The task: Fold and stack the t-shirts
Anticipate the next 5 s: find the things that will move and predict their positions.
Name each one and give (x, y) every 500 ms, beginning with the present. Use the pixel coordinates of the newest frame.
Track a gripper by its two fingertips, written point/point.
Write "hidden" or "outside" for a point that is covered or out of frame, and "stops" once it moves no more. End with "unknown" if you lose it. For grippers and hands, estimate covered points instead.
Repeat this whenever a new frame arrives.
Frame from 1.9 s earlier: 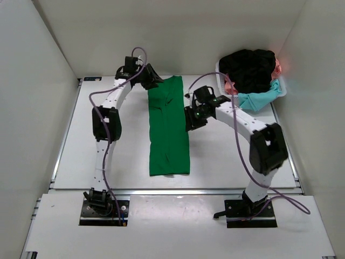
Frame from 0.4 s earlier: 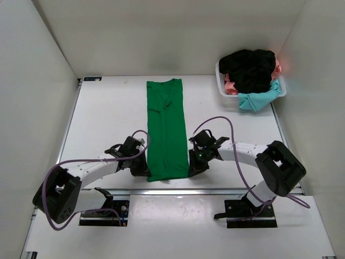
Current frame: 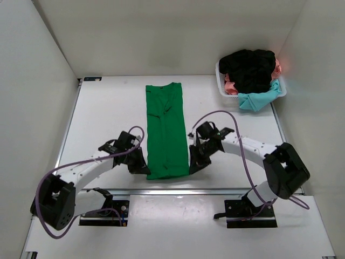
green t-shirt: (166, 132) (166, 124) (166, 117) (166, 115) (166, 115) (166, 117) (166, 128) (168, 141) (169, 134) (167, 127) (166, 127)
robot's left gripper: (150, 172)/(150, 172) (150, 129)/(150, 129) (149, 119)/(152, 117) (144, 118)/(147, 112) (143, 146)/(150, 142) (144, 148)/(151, 144) (147, 153)/(147, 153) (145, 170)/(145, 170) (147, 137)/(147, 137) (143, 110)/(145, 107) (139, 115)/(144, 109)
robot's right gripper: (190, 173)/(191, 172) (186, 132)/(187, 132) (182, 115)/(185, 116) (189, 112)/(193, 113) (184, 146)/(192, 147) (183, 144)/(189, 145) (186, 152)/(187, 152) (190, 173)/(192, 173) (192, 137)/(194, 137) (183, 105)/(189, 106) (193, 105)/(197, 105)

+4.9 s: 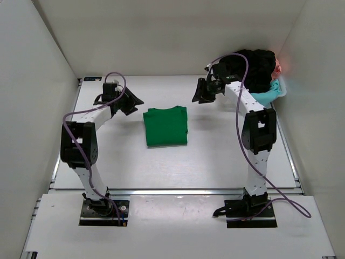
green t-shirt: (166, 127) (166, 127) (166, 127) (166, 127) (177, 122) (179, 122) (182, 122) (172, 121) (131, 104) (111, 94) (100, 90)
robot's left gripper: (138, 109)/(143, 103) (142, 116)/(146, 111) (143, 112)/(144, 110) (145, 108)/(145, 108) (147, 97)/(151, 91) (157, 112)/(164, 108) (168, 112)/(177, 112) (160, 112)/(160, 112) (114, 101)/(115, 101) (95, 92)/(96, 92) (83, 84)/(84, 84)
robot's right gripper: (192, 101)/(198, 102) (180, 110)/(186, 110) (178, 108)/(181, 108) (181, 113)/(182, 113) (195, 100)/(197, 101) (198, 104)/(205, 106) (210, 97)/(217, 99) (225, 99)/(231, 101) (225, 95)/(230, 97) (216, 88)/(221, 90) (207, 91)/(212, 92)

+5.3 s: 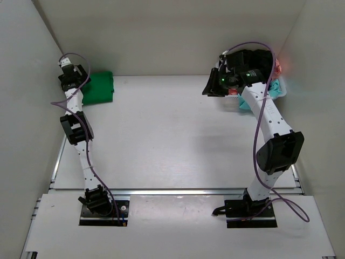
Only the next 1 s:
robot's left gripper: (74, 85)/(86, 78) (86, 81)/(99, 75) (121, 98)/(133, 92)
robot's right gripper: (203, 93)/(208, 94) (216, 102)/(228, 105) (226, 104)/(246, 109)

